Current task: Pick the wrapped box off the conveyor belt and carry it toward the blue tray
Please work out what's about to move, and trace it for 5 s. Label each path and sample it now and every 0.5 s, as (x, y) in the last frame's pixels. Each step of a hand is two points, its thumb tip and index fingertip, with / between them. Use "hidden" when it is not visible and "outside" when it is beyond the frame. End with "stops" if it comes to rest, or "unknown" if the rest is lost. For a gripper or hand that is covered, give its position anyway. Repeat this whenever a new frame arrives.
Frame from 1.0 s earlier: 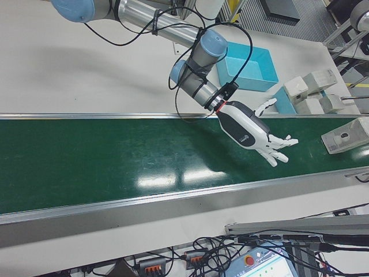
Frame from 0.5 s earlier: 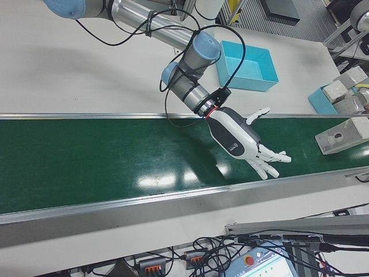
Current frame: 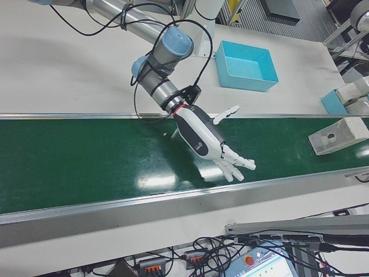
wrapped white box: (338, 136) (333, 136) (327, 136) (320, 136) (312, 137) (305, 136) (299, 136) (292, 136) (289, 127) (286, 118) (285, 103)
blue tray: (246, 66) (247, 76) (249, 85) (250, 93) (252, 99) stops
blue tray: (349, 103) (350, 103) (351, 103) (351, 103) (351, 103) (351, 99) (351, 95) (352, 90) (337, 85) (321, 80) (310, 77)
reacher tool with green handle: hidden hidden (299, 71) (296, 63) (291, 49) (289, 46) (289, 47) (289, 48) (290, 48) (290, 48) (300, 54)
small white carton: (348, 94) (348, 94) (349, 95) (350, 95) (350, 96) (350, 99) (350, 103) (350, 108) (351, 106) (352, 104) (353, 103)
small wrapped carton: (363, 86) (364, 88) (365, 89) (366, 91) (366, 93) hidden hidden hidden hidden hidden hidden
small wrapped carton: (359, 108) (359, 109) (359, 109) (359, 110) (359, 110) (353, 107) (344, 104) (335, 100) (330, 105) (326, 110) (324, 113)
small wrapped carton: hidden hidden hidden hidden hidden hidden hidden (363, 108) (359, 109) (354, 111) (352, 111)
white five-fingered robot hand: (239, 107)/(255, 167) (241, 108)/(257, 165) (242, 108)/(259, 162) (251, 109)/(267, 161) (264, 110)/(280, 161) (271, 111)/(287, 161) (275, 113)/(292, 160) (280, 114)/(296, 160) (278, 110)/(292, 147) (275, 106)/(287, 133) (275, 95)/(285, 116)
human hand: outside outside (349, 73)/(349, 79) (345, 67)/(344, 73) (336, 57)/(335, 63) outside outside outside outside outside (337, 58)/(333, 65)

